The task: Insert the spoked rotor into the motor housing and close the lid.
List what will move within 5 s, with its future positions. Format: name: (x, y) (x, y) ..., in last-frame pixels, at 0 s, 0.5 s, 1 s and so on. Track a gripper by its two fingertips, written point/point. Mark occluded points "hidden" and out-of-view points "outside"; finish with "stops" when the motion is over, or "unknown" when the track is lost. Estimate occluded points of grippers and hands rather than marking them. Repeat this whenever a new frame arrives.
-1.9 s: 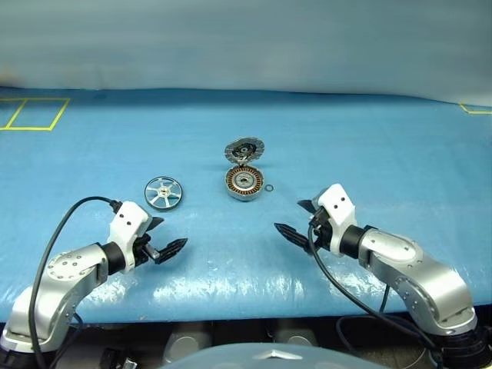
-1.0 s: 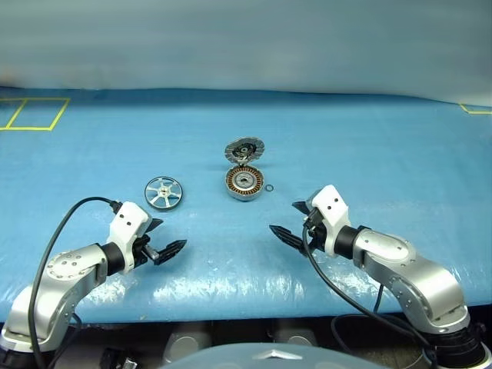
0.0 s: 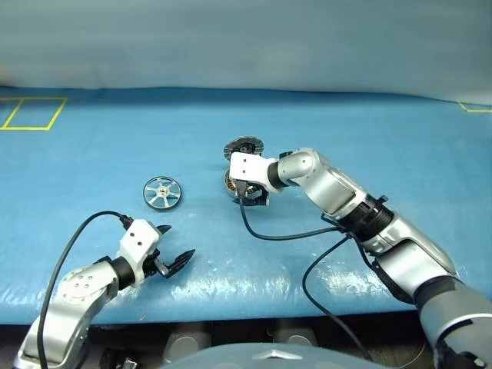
round motor housing with copper coils: (244, 183) (242, 184) (239, 184) (227, 205) (222, 218) (224, 220) (222, 220) stops
round metal lid: (244, 149) (240, 152) (236, 155) (227, 174) (222, 186) (224, 187) (221, 186) stops
small dark ring washer: hidden hidden hidden (263, 188) (263, 188) hidden (263, 188) hidden hidden hidden (219, 218)
left gripper: (171, 226)/(195, 249) (175, 226)/(199, 249) (179, 225)/(204, 248) (179, 227)/(204, 250) (179, 228)/(204, 250) (180, 228)/(204, 251) (182, 223)/(206, 247) stops
right gripper: (238, 174)/(232, 201) (239, 175)/(234, 200) (240, 177)/(236, 199) (228, 198)/(224, 221) (222, 212)/(216, 237) (238, 190)/(228, 223) (269, 188)/(255, 200) (266, 185)/(250, 192) (258, 187)/(254, 191) (265, 210)/(263, 213) (218, 215)/(216, 224)

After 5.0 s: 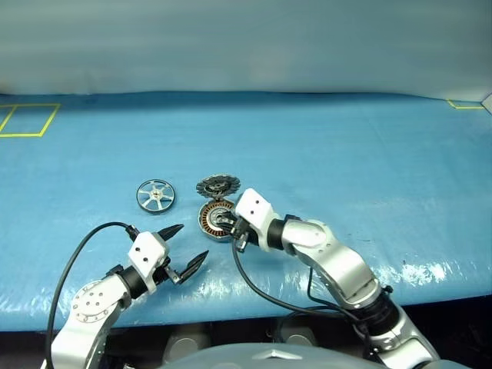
left gripper: (184, 224)/(208, 250) (183, 227)/(208, 252) (182, 229)/(207, 254) (183, 229)/(207, 254) (182, 230)/(207, 254) (183, 228)/(208, 252) (184, 229)/(208, 253) (184, 229)/(208, 254) (163, 213)/(187, 239) (142, 197)/(165, 225) (133, 180)/(146, 210)
right gripper: (218, 215)/(216, 224) (217, 215)/(215, 222) (216, 215)/(215, 221) (218, 214)/(216, 221) (228, 204)/(208, 228) (220, 215)/(218, 219) (216, 216)/(214, 220) (218, 220)/(216, 223) (221, 220)/(220, 224) (225, 221)/(223, 224) (226, 220)/(225, 224)

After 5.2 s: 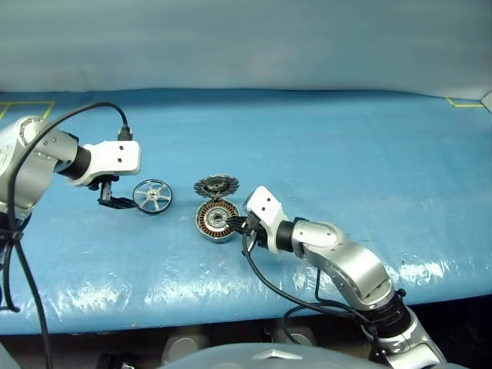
spoked rotor: (152, 196) (152, 196) (152, 196) (153, 196) (154, 194) (153, 195) (152, 195) (174, 206) (196, 217) (212, 216) (218, 206)
left gripper: (132, 172)/(139, 204) (142, 177)/(137, 205) (149, 183)/(142, 202) (151, 186)/(145, 204) (154, 187)/(147, 206) (154, 190)/(148, 204) (152, 194)/(149, 205) (174, 201)/(171, 215) (195, 208)/(193, 225) (210, 205)/(213, 226) (211, 197)/(214, 213)
right gripper: (227, 220)/(226, 223) (231, 225)/(230, 228) (234, 223)/(232, 226) (234, 223)/(232, 226) (234, 223)/(232, 226) (234, 223)/(232, 226) (234, 223)/(232, 226) (241, 224)/(239, 227) (248, 225)/(246, 228) stops

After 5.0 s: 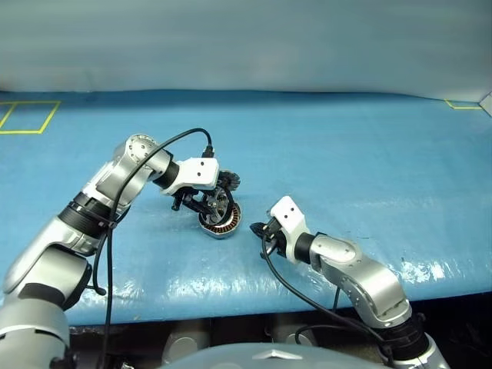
left gripper: (211, 197)/(214, 213) (211, 198)/(209, 213) (212, 199)/(210, 214) (213, 200)/(212, 215) (218, 200)/(211, 216) (229, 199)/(210, 221) (211, 254)/(209, 259) (215, 256)/(215, 259) (198, 248)/(200, 250) (197, 254)/(200, 255) (200, 253)/(203, 255)
right gripper: (251, 224)/(250, 228) (249, 224)/(248, 227) (246, 222)/(245, 224) (246, 232)/(246, 235) (248, 234)/(247, 237) (249, 234)/(248, 237) (261, 223)/(260, 225) (242, 210)/(241, 214) (219, 214)/(218, 217) (218, 216)/(217, 219) (213, 216)/(213, 219)

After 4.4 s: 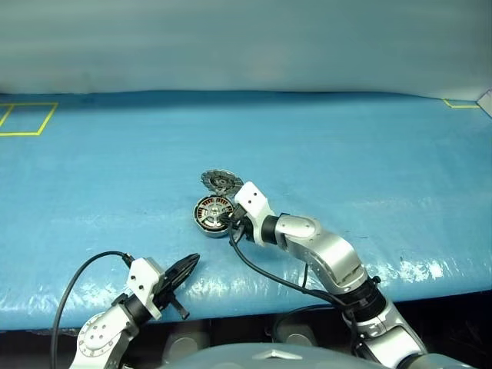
left gripper: (197, 254)/(200, 255) (200, 253)/(203, 255) (203, 252)/(205, 255) (206, 253)/(208, 255) (207, 253)/(209, 256) stops
right gripper: (219, 216)/(218, 219) (214, 216)/(214, 219) (210, 217)/(209, 220) (208, 219)/(208, 222) (209, 218)/(208, 221) (210, 217)/(209, 221) (206, 221)/(205, 225) (208, 211)/(207, 214) (208, 210)/(207, 213) (208, 214)/(207, 218) (202, 201)/(200, 205)

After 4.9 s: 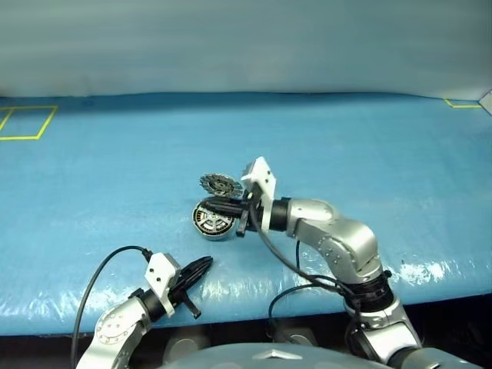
round metal lid: (221, 186) (219, 195) (217, 203) (215, 211) (214, 215) (214, 215) (214, 215) (209, 219) stops
left gripper: (211, 256)/(213, 258) (207, 252)/(210, 254) (204, 247)/(207, 249) (202, 245)/(205, 247) stops
right gripper: (201, 201)/(200, 205) (202, 199)/(201, 203) (203, 197)/(201, 200) (200, 214)/(199, 217) (204, 213)/(198, 223) (216, 198)/(201, 221) (220, 199)/(201, 224) (214, 202)/(203, 217) (211, 202)/(200, 216) (212, 197)/(194, 220) (213, 199)/(195, 224)

